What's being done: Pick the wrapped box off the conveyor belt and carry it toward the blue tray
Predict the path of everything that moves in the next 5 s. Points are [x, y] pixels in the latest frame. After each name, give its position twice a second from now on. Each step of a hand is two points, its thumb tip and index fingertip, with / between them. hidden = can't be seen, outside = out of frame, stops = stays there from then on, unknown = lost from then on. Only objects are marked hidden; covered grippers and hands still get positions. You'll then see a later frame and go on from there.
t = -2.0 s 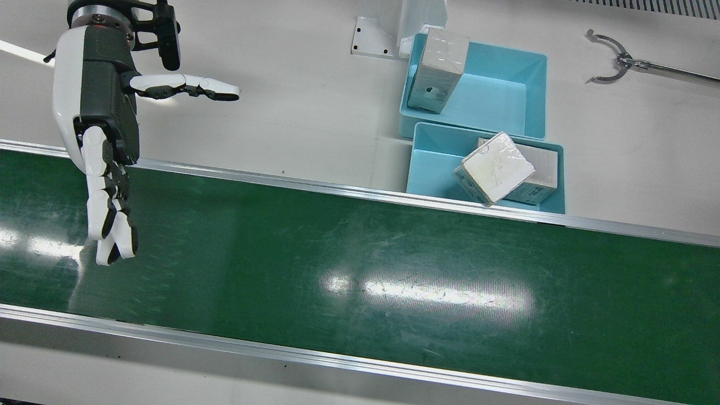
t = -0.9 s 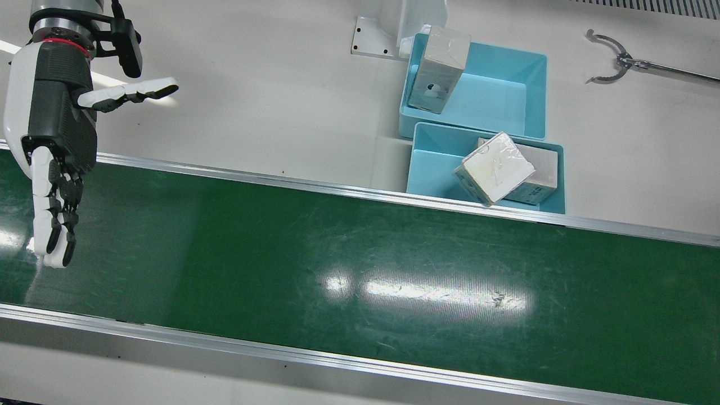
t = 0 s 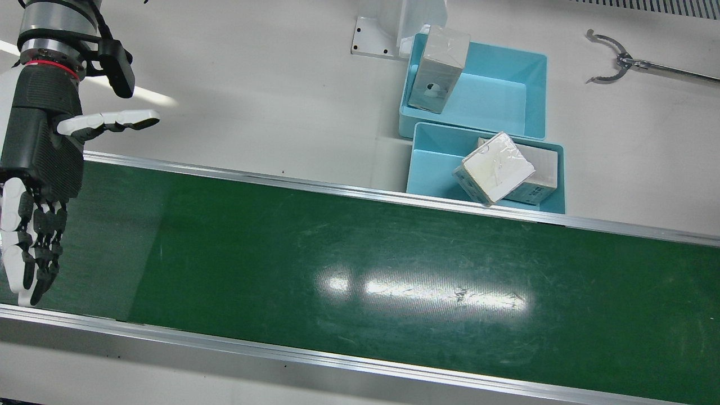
plastic-wrapped white box: hidden hidden [716, 331] [711, 328] [704, 324] [696, 320] [686, 315] [673, 311] [657, 308] [637, 304] [617, 301]
five-fingered robot hand: [159, 118]/[22, 289] [171, 129]/[37, 297] [184, 141]/[52, 305] [188, 145]/[68, 299] [193, 148]/[84, 294] [198, 152]/[88, 293] [200, 158]/[75, 299] [206, 157]/[87, 305] [214, 154]/[105, 311] [221, 153]/[113, 314] [228, 151]/[120, 317]

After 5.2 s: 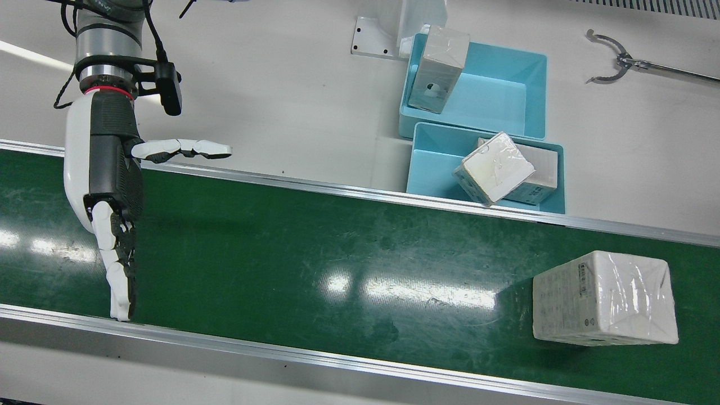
plastic-wrapped white box: [608, 299] [582, 296] [557, 292] [532, 288] [508, 285] [483, 282] [460, 278] [436, 275] [411, 271] [385, 267] [358, 263]
five-fingered robot hand: [232, 151]/[124, 318] [233, 145]/[131, 317] [234, 142]/[136, 316] [237, 146]/[137, 318] [239, 151]/[137, 320] [240, 154]/[141, 317] [240, 155]/[148, 311] [241, 156]/[155, 305] [252, 165]/[169, 313] [272, 179]/[189, 332] [288, 188]/[219, 328]

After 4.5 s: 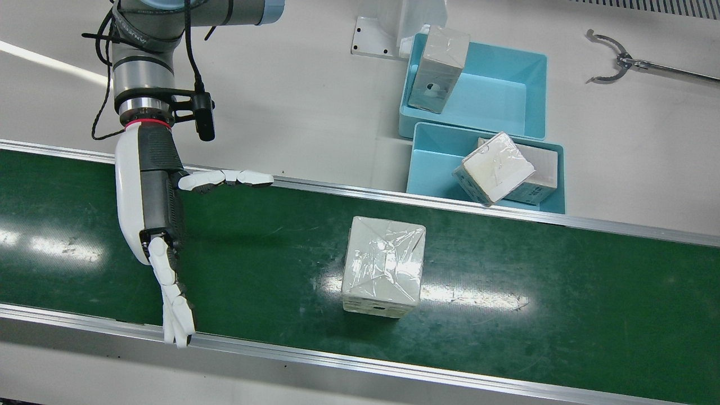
plastic-wrapped white box: [384, 267] [357, 263] [332, 260] [306, 256] [284, 252] [273, 245] [261, 237] [280, 204] [350, 124] [420, 44] [456, 33]
five-fingered robot hand: [273, 180]/[190, 333] [289, 188]/[220, 327] [290, 190]/[224, 328] [291, 193]/[227, 328] [292, 194]/[232, 325] [288, 192]/[245, 307] [285, 190]/[258, 289] [296, 163]/[292, 250] [335, 91]/[360, 175] [373, 19]/[428, 99] [413, 10]/[460, 82]

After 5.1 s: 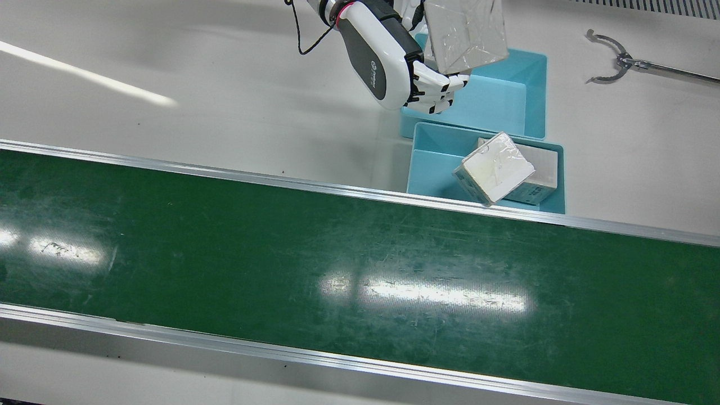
plastic-wrapped white box: [465, 32] [464, 62] [464, 93] [461, 125] [454, 157] [450, 177] stops
plastic-wrapped white box: [494, 170] [494, 170] [494, 170] [498, 172] [509, 178] [515, 182] stops
five-fingered robot hand: [423, 9]/[468, 79] [442, 6]/[478, 83] [460, 2]/[489, 87] [460, 3]/[481, 92] [430, 11]/[443, 99] [369, 29]/[364, 127] [256, 64]/[215, 193] [143, 99]/[67, 258] [88, 105]/[2, 280] [77, 88]/[1, 267] [71, 77]/[0, 259]

